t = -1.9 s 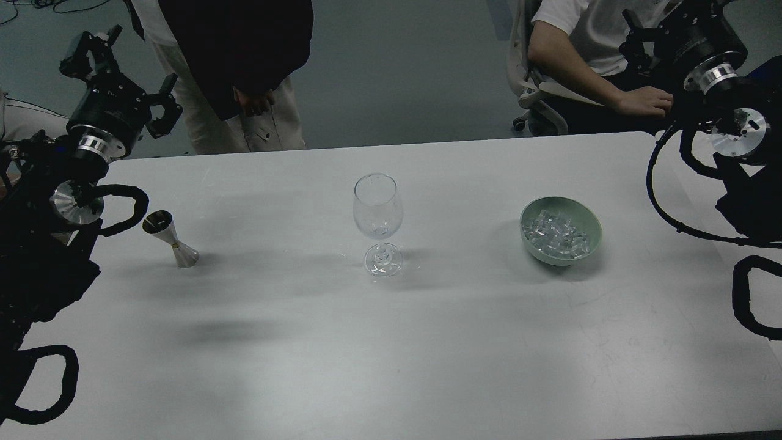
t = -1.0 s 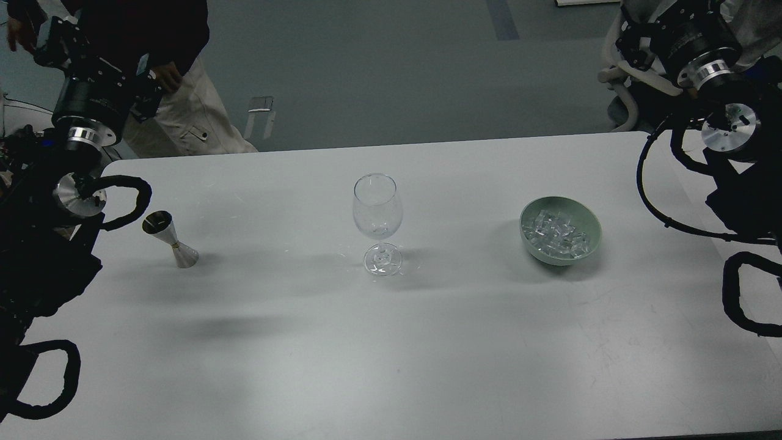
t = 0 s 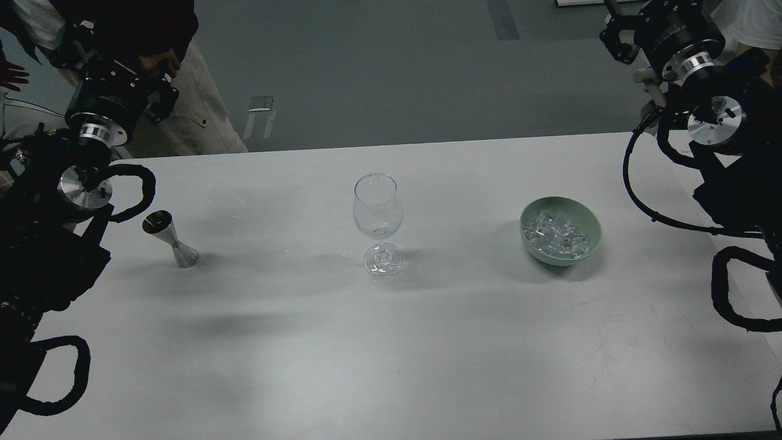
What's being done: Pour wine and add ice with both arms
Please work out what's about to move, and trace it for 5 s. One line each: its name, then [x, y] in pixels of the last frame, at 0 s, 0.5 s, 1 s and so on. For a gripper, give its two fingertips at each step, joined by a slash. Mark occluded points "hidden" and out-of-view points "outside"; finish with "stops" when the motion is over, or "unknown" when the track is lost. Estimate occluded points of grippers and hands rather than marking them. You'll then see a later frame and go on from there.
steel jigger: [171, 240] [171, 240] [171, 240] [171, 240] [171, 240] [171, 240] [171, 240] [171, 240] [169, 231] [165, 208] [167, 161]
robot's left gripper: [102, 18]/[161, 58] [102, 29]/[166, 70] [26, 163]/[104, 187] [97, 278]/[153, 287] [133, 275]/[180, 280] [151, 254]/[188, 260] [154, 249]/[186, 253] [160, 237]/[188, 240] [164, 226]/[181, 227] [165, 213]/[173, 214] [147, 162]/[155, 164]
robot's right gripper: outside outside/[613, 3] outside/[622, 11] outside/[623, 16] outside/[624, 19] outside/[627, 22] outside/[630, 20] outside/[632, 25] stops

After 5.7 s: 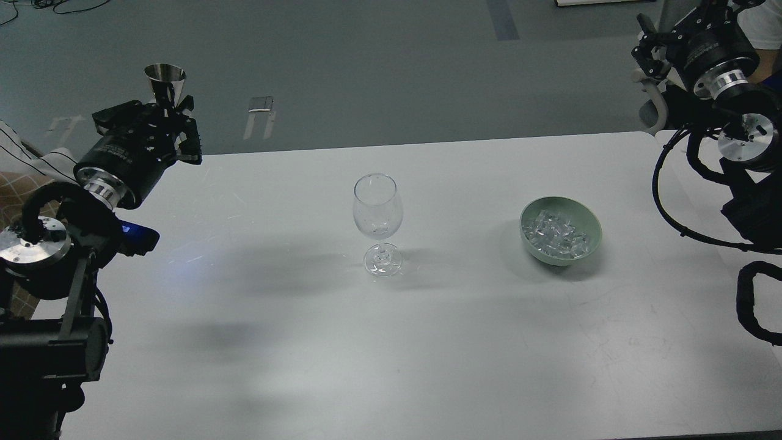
steel jigger: [169, 98] [208, 105] [269, 138] [304, 162] [314, 171] [320, 177] [327, 177] [325, 178] [330, 175] [338, 168] [330, 153]
robot's left gripper: [179, 96]/[185, 98] [220, 106]/[222, 107] [276, 139]/[278, 140] [311, 158]/[312, 159] [320, 166]/[321, 167] [326, 172]/[326, 173] [333, 173]/[333, 173] [325, 174]/[326, 175] [332, 170]/[332, 170] [338, 160]/[338, 161] [330, 142]/[330, 142]

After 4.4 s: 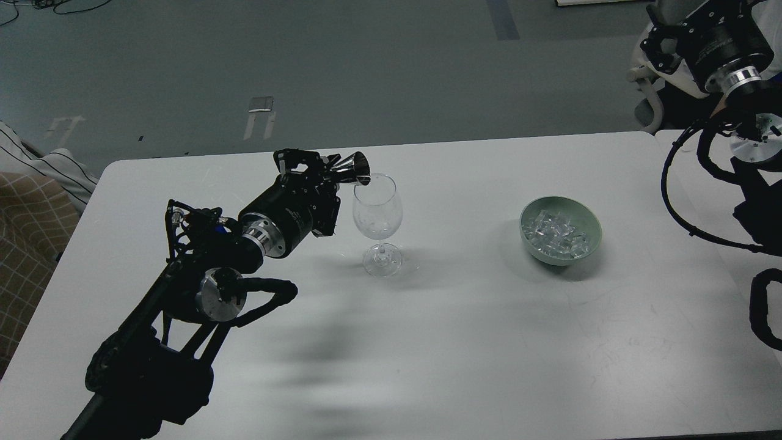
steel jigger: [338, 170] [331, 154] [320, 143] [306, 111] [319, 95] [266, 88] [191, 129] [168, 170] [174, 187] [164, 174] [166, 176]
robot's left gripper: [338, 161]/[338, 162] [330, 143]/[331, 143] [321, 128]/[321, 128] [307, 89]/[307, 89] [322, 66]/[322, 66] [269, 72]/[269, 72] [177, 115]/[177, 115] [166, 171]/[173, 173] [174, 187]/[186, 190] [165, 173]/[174, 174] [168, 177]/[178, 178]
robot's right gripper: outside/[653, 7] outside/[654, 7] outside/[654, 8] outside/[656, 7] outside/[663, 5] outside/[667, 8] outside/[661, 21] outside/[660, 29] outside/[662, 31] outside/[659, 32] outside/[655, 33]

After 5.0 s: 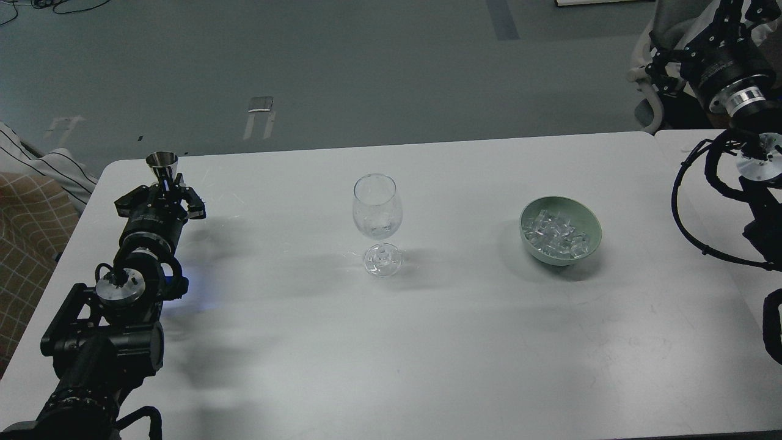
steel jigger: [166, 176] [171, 190] [176, 204] [178, 211] stops
robot's left gripper: [169, 178]/[178, 179] [163, 186]/[184, 186] [158, 186]/[190, 187] [154, 186]/[198, 187] [142, 159]/[187, 161] [120, 91]/[180, 103] [91, 12]/[159, 47] [113, 5]/[178, 47] [138, 16]/[197, 60] [151, 32]/[209, 75] [152, 37]/[209, 80]
robot's right gripper: outside/[655, 33] outside/[657, 31] outside/[656, 33] outside/[655, 35] outside/[652, 34] outside/[653, 29] outside/[669, 16] [640, 27]/[673, 49] [588, 191]/[626, 179] [561, 222]/[595, 207] [542, 227]/[574, 214]

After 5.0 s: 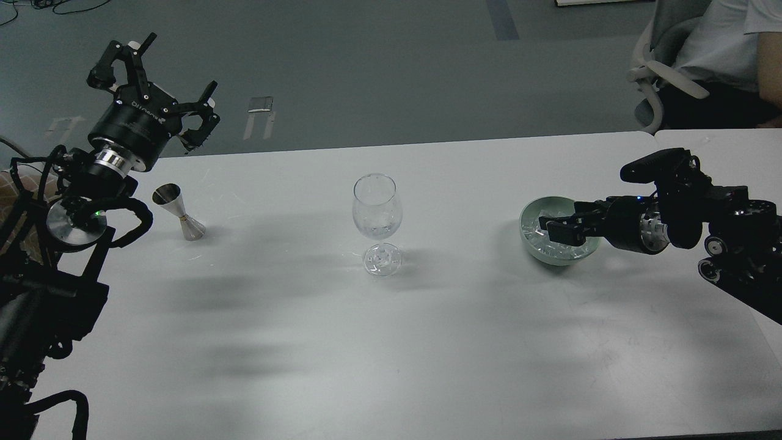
clear ice cube: [547, 231] [547, 231] [547, 231] [546, 197] [545, 151] [482, 124] [384, 150] [365, 156] [365, 160] [363, 165] [364, 189]
robot's left gripper: [153, 37]/[209, 81] [155, 33]/[212, 78] [151, 33]/[208, 77] [149, 33]/[207, 77] [141, 33]/[199, 77] [128, 23]/[188, 69] [108, 18]/[171, 64] [107, 18]/[170, 64] [107, 17]/[170, 64] [106, 18]/[169, 65] [99, 15]/[163, 62]
robot's right gripper: [542, 227]/[574, 213] [544, 242]/[573, 228] [546, 236]/[567, 226] [558, 240]/[558, 240] [563, 170]/[563, 170] [476, 128]/[476, 128] [369, 154]/[369, 154] [362, 163]/[362, 163] [363, 165]/[363, 165] [362, 171]/[363, 170] [353, 177]/[368, 168]

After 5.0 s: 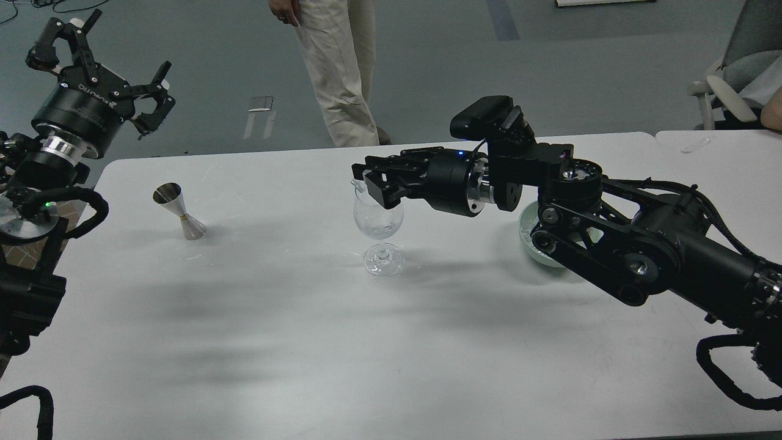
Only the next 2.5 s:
clear ice cube: [364, 189] [379, 226] stops
robot's left gripper: [99, 15]/[163, 62] [91, 13]/[156, 61] [94, 24]/[156, 71] [89, 22]/[152, 69] [80, 32]/[144, 75] [90, 38]/[152, 81]
robot's right gripper: [353, 177]/[368, 168] [343, 166]/[375, 147] outside outside outside outside/[582, 27]

